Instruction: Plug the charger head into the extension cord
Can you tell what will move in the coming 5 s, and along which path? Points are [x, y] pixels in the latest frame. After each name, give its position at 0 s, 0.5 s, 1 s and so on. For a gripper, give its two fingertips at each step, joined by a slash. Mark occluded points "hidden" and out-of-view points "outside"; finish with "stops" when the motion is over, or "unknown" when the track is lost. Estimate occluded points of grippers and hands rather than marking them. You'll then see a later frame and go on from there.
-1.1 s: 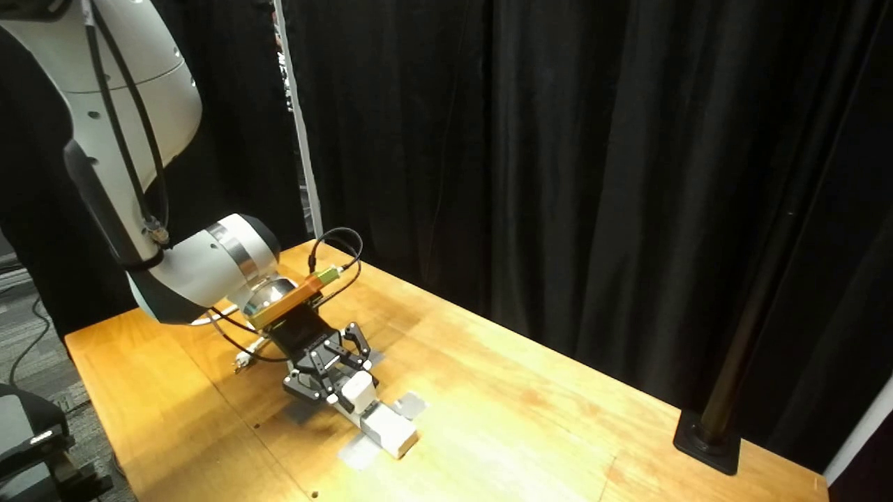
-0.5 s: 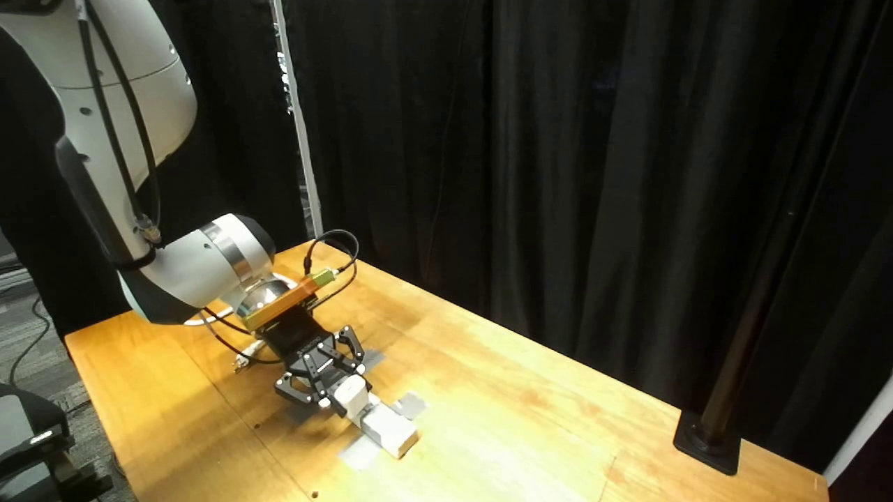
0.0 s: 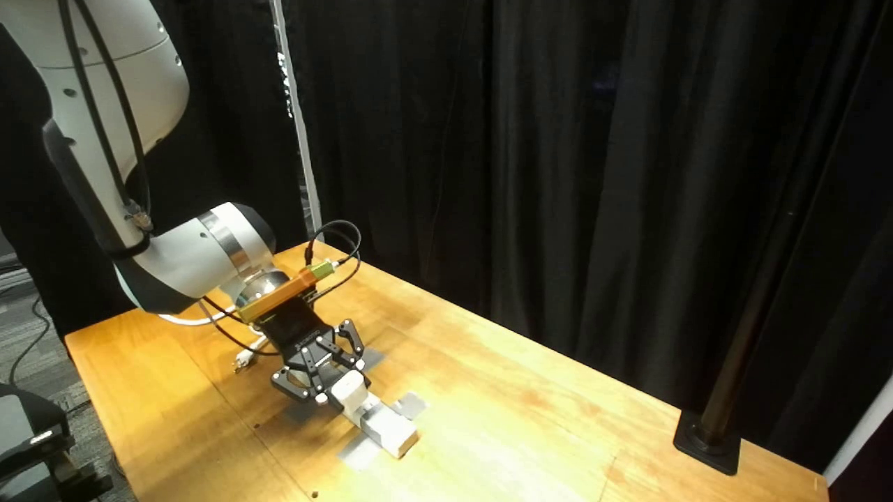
white charger head: [349, 388] [355, 375] [363, 371] [366, 372] [356, 381] [350, 376] [355, 376] stops
gripper: [369, 385]/[346, 407] [375, 373]/[353, 394] [386, 362]/[366, 382] [383, 372]/[364, 390] [372, 379]/[353, 398] [365, 373]/[347, 393] [373, 372]/[354, 393] stops

